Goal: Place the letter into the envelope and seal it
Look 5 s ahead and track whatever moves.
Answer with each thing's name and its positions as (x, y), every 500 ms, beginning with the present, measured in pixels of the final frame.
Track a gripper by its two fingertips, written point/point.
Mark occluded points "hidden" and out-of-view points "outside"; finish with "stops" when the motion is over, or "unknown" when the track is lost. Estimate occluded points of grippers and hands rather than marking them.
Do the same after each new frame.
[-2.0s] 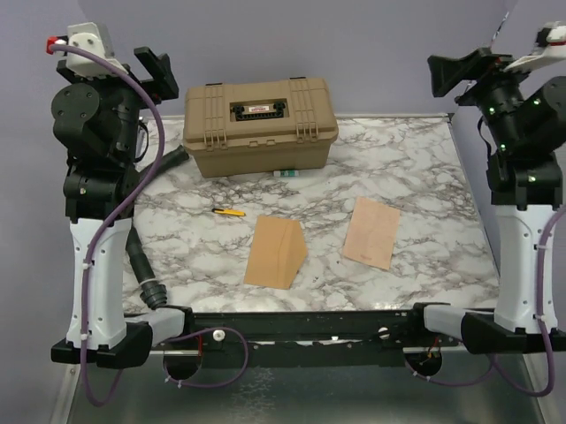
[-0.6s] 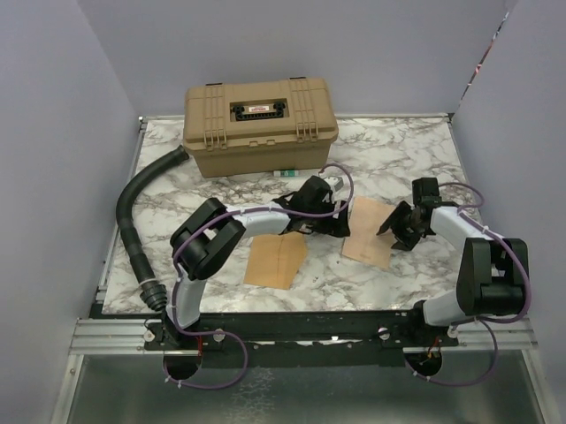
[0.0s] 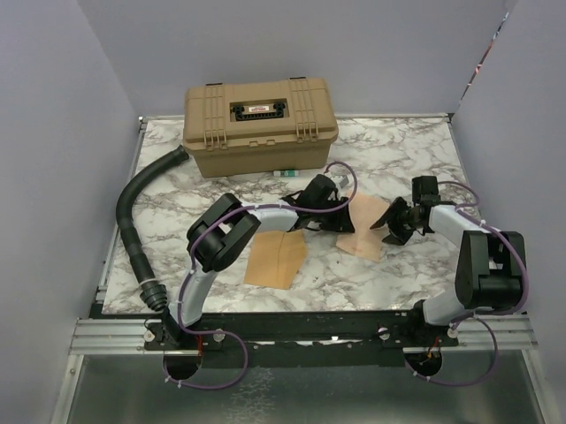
peach paper letter: (363, 226) (351, 221) (355, 184) (348, 162) (344, 146) (343, 139) (342, 136) (343, 134) (343, 133) (340, 136) (336, 138)
robot's left gripper: (347, 231)/(354, 231) (337, 226)/(337, 226) (344, 178)/(344, 178) (333, 154)/(333, 154) (327, 151)/(327, 151) (320, 148)/(320, 148) (321, 150)/(321, 150) (323, 145)/(323, 145) (323, 138)/(323, 138) (323, 128)/(323, 128) (322, 123)/(322, 123)
robot's right gripper: (373, 228)/(383, 240) (369, 219)/(386, 235) (366, 167)/(381, 182) (368, 138)/(367, 151) (370, 137)/(370, 143) (373, 138)/(374, 139) (374, 121)/(375, 119) (366, 122)/(367, 119) (372, 124)/(373, 122) (371, 139)/(376, 126) (366, 138)/(378, 136)

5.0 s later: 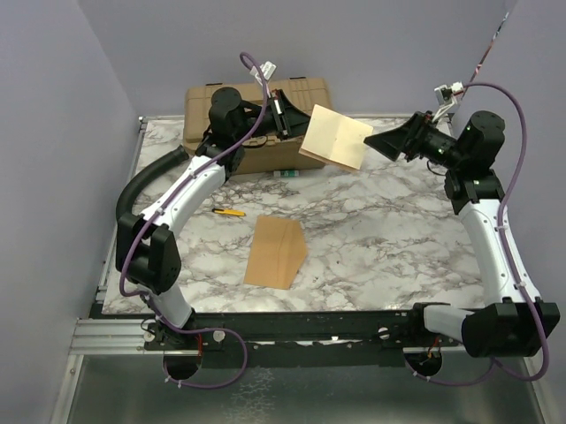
peach paper letter: (336, 138) (336, 134) (341, 131) (347, 120) (332, 139) (326, 139) (327, 136) (327, 135) (327, 133) (323, 159) (296, 230)
robot's left gripper: (322, 123)/(322, 123) (321, 118)/(321, 118) (305, 108)/(307, 108) (265, 89)/(276, 92) (309, 123)/(315, 133) (313, 130)/(316, 136) (317, 134)/(317, 134) (317, 132)/(317, 132) (318, 132)/(318, 132) (292, 160)/(302, 157) (241, 247)/(263, 238)
robot's right gripper: (367, 138)/(378, 136) (359, 133)/(361, 135) (362, 126)/(362, 126) (370, 117)/(370, 117) (338, 126)/(338, 126) (331, 126)/(331, 126) (331, 125)/(331, 125) (342, 124)/(331, 119) (330, 125)/(327, 124) (325, 151)/(325, 151) (297, 224)/(297, 224)

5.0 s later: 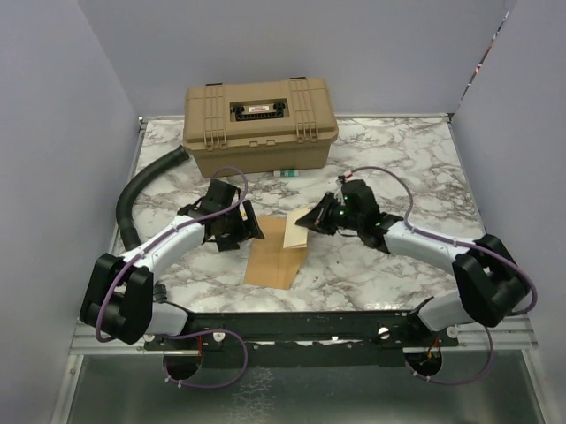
peach paper letter: (296, 229) (297, 246) (294, 245) (286, 242) (280, 248) (292, 245) (300, 245) (302, 246) (302, 245) (298, 245) (292, 245)
brown envelope: (275, 252) (275, 252) (275, 250) (277, 246) (274, 249) (286, 247) (294, 246) stops
robot's left gripper: (242, 246)/(264, 236) (241, 259)/(261, 248) (251, 259)/(269, 248) (252, 258)/(271, 246) (250, 251)/(266, 242) (250, 249)/(264, 242) (253, 244)/(265, 238) (255, 245)/(266, 239) (263, 246)/(275, 240) (268, 247)/(277, 243) (271, 247)/(278, 244)
robot's right gripper: (298, 221)/(298, 221) (299, 239)/(299, 239) (298, 238)/(298, 238) (286, 237)/(286, 237) (280, 244)/(281, 244) (285, 236)/(296, 238) (290, 239)/(310, 240) (301, 230)/(320, 230) (311, 242)/(318, 243) (303, 244)/(308, 245) (298, 242)/(302, 243)

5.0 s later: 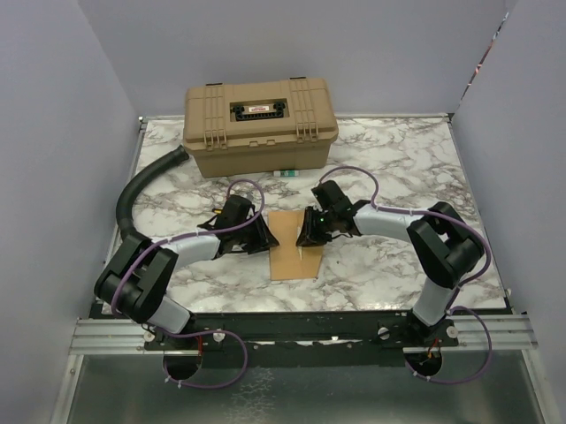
robot's left gripper: (271, 247)/(278, 244) (273, 246)/(280, 243) (263, 248)/(274, 243) (242, 220)/(268, 211) (225, 206)/(250, 193) (216, 208)/(239, 192) (214, 210)/(237, 194) (213, 214)/(237, 198) (224, 205)/(245, 192) (244, 182)/(250, 177) (258, 179)/(261, 176)
robot's right gripper: (298, 242)/(302, 243) (289, 238)/(298, 241) (300, 223)/(310, 225) (309, 199)/(321, 197) (294, 182)/(303, 172) (285, 177)/(293, 166) (280, 182)/(287, 168) (283, 200)/(288, 189) (292, 179)/(300, 176) (315, 181)/(315, 182) (308, 181)/(309, 181)

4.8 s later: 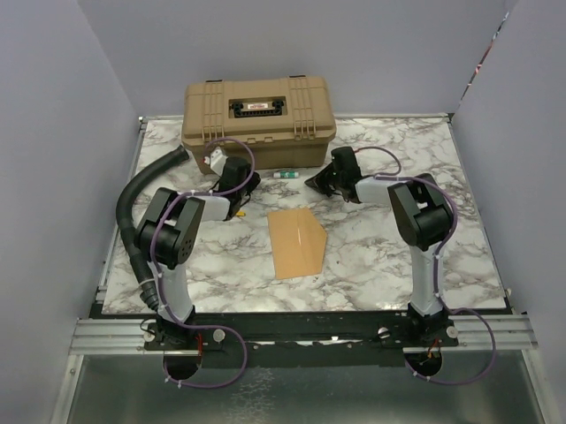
robot's left gripper: (252, 179)/(257, 174) (260, 176)/(260, 176) (266, 173)/(266, 173) (273, 178)/(273, 178) (276, 185)/(276, 185) (270, 191)/(270, 191) (235, 189)/(243, 183) (226, 195)/(235, 188) (222, 197)/(231, 190) (218, 202)/(226, 195) (216, 201)/(224, 194)
robot's right gripper: (308, 182)/(308, 182) (307, 178)/(308, 178) (304, 176)/(304, 176) (299, 175)/(300, 175) (304, 188)/(305, 188) (313, 184)/(321, 187) (294, 176)/(313, 168) (286, 175)/(304, 169) (284, 179)/(302, 174) (280, 182)/(296, 179) (266, 197)/(281, 189)

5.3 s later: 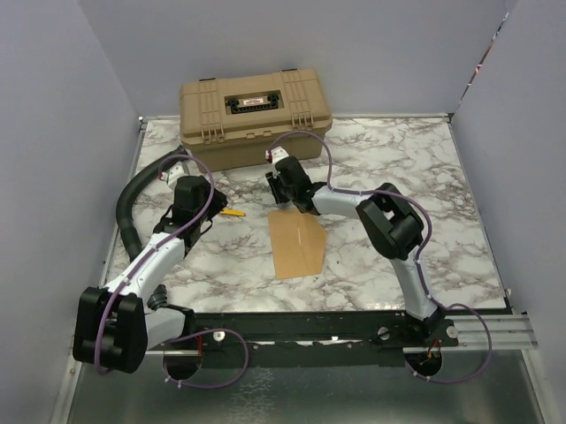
green and white glue stick: hidden hidden (278, 153) (275, 146) (274, 143) (274, 142) (274, 143) (275, 146) (278, 150) hidden hidden
robot's left gripper: (214, 203)/(224, 195) (209, 195)/(232, 180) (246, 152)/(259, 147) (268, 132)/(277, 131) (276, 132)/(277, 132) (276, 132)/(278, 132) (284, 139)/(287, 140) (285, 145)/(287, 146) (288, 150)/(290, 152) (294, 159)/(296, 162) (289, 158)/(294, 164)
robot's right gripper: (275, 192)/(282, 188) (283, 198)/(285, 197) (279, 161)/(281, 160) (275, 148)/(277, 147) (271, 152)/(278, 147) (274, 159)/(275, 158) (274, 157)/(274, 157) (281, 159)/(290, 152) (284, 143)/(294, 140) (276, 149)/(282, 147) (281, 147)/(282, 147)

